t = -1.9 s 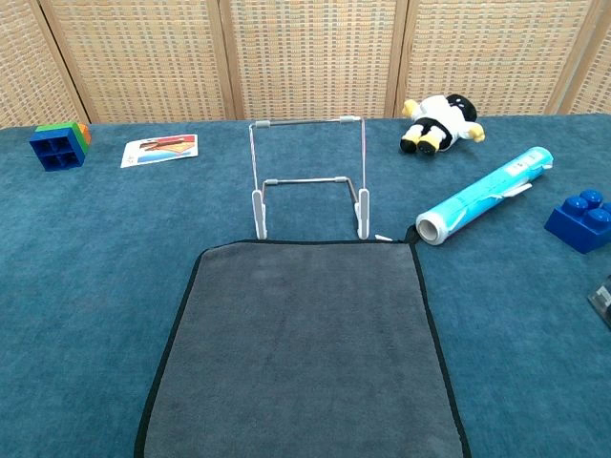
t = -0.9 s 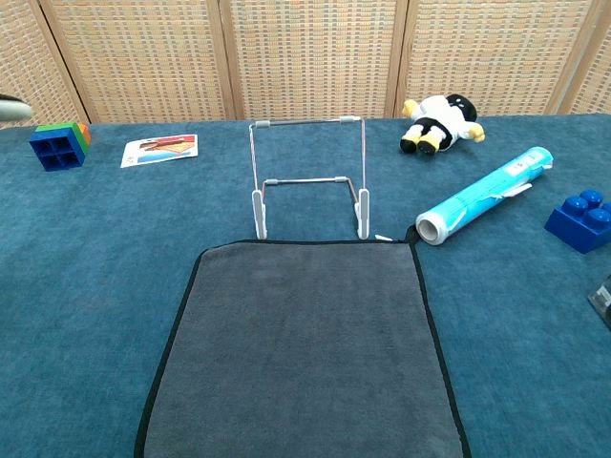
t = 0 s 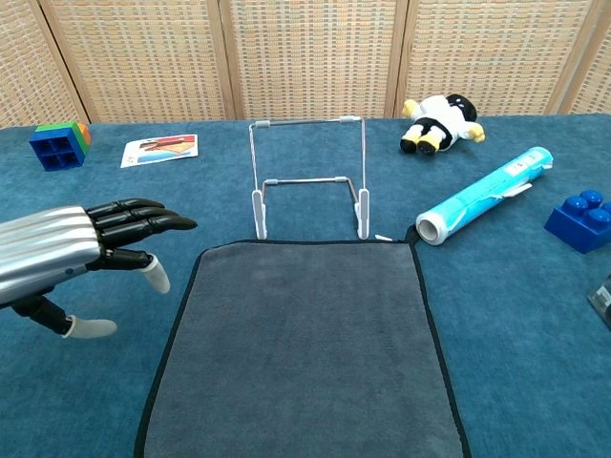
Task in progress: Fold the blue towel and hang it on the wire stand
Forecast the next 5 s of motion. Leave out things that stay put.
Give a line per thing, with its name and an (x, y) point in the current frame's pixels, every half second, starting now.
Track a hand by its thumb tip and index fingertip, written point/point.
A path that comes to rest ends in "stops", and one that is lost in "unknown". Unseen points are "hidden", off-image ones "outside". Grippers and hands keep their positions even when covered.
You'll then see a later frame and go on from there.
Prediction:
blue and grey towel: (305, 351) (305, 351) (305, 351) (305, 351) (305, 351) (306, 351) (301, 351) (276, 351) (208, 350) (160, 348) (168, 348)
five-fingered robot hand: (116, 327)/(166, 290) (136, 339)/(180, 309) (155, 340)/(189, 315) (167, 341)/(200, 319) (177, 342)/(206, 327) (186, 330)/(207, 325) (182, 322)/(192, 322) (158, 318)/(166, 318) (91, 307)/(100, 306) (47, 297)/(57, 296) (122, 300)/(132, 298)

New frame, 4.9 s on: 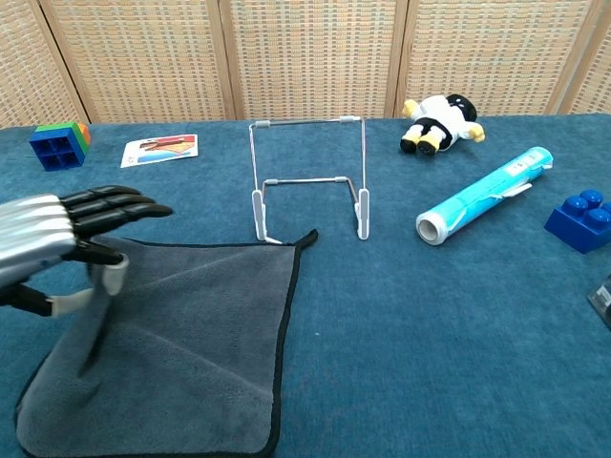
blue and grey towel: (164, 347) (185, 349) (199, 347) (210, 344) (210, 344) (210, 344) (210, 344) (210, 344) (211, 344) (214, 343) (220, 343)
five-fingered robot hand: (101, 295)/(113, 293) (203, 319)/(211, 320) (231, 312)/(238, 314) (252, 309)/(278, 292) (250, 306)/(330, 226) (216, 237)/(283, 125) (62, 273)/(133, 223) (100, 330)/(145, 305) (136, 371)/(160, 368) (178, 363)/(189, 364) (250, 390)/(254, 396)

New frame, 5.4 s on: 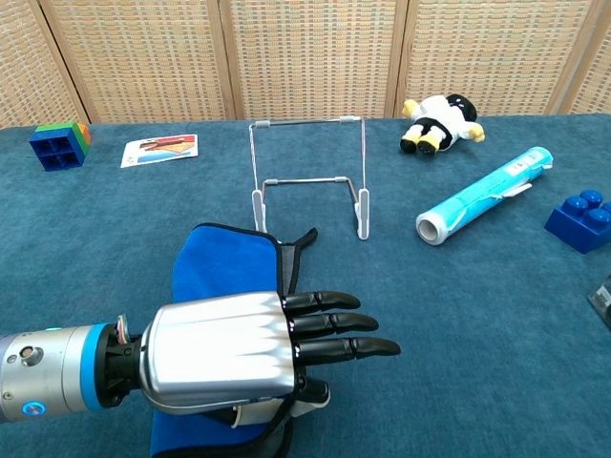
five-fingered robot hand: (289, 407)/(291, 413) (288, 396)/(413, 325) (263, 281)/(349, 157) (170, 178)/(203, 64) (155, 214)/(173, 160) (175, 237)/(189, 192) (187, 247)/(199, 209) (196, 245)/(205, 212) (199, 244)/(207, 213) (202, 257)/(209, 229) (205, 260)/(206, 240)

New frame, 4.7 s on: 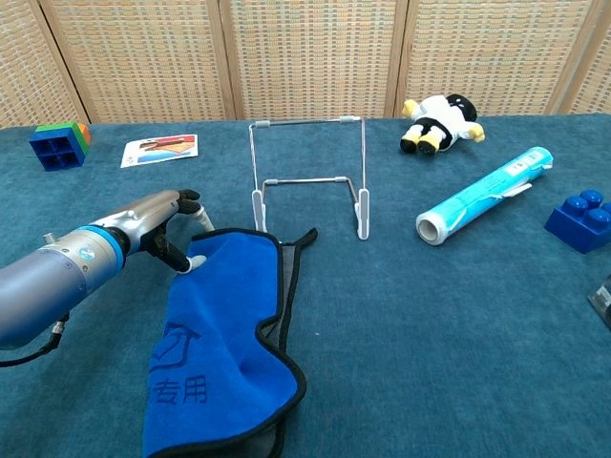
blue and grey towel: (222, 345) (222, 345) (220, 344) (219, 341) (228, 326) (240, 282) (240, 155) (195, 60) (212, 16) (283, 20) (320, 41)
five-fingered robot hand: (205, 259)/(212, 233) (205, 261)/(203, 245) (203, 257)/(193, 250) (200, 248)/(186, 243) (204, 215)/(187, 208) (212, 166)/(188, 158) (192, 59)/(164, 48) outside outside outside outside

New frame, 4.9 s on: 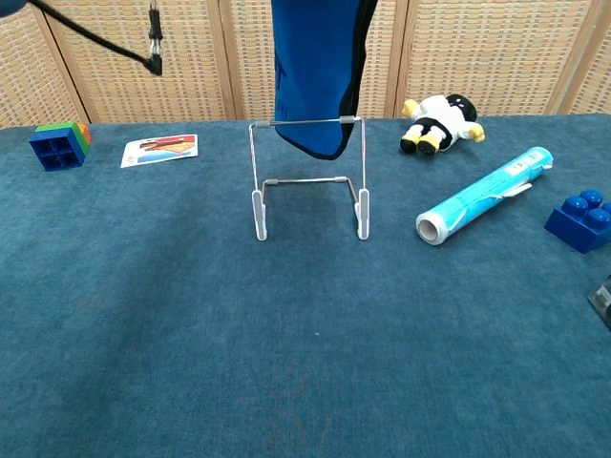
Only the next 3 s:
blue and grey towel: (322, 34) (313, 68) (307, 97) (307, 121) (307, 141) (306, 146) (308, 155)
five-fingered robot hand: outside outside (267, 23)/(253, 15) (246, 77)/(226, 63) (236, 126)/(213, 112) (233, 137)/(222, 76) (207, 144)/(213, 50)

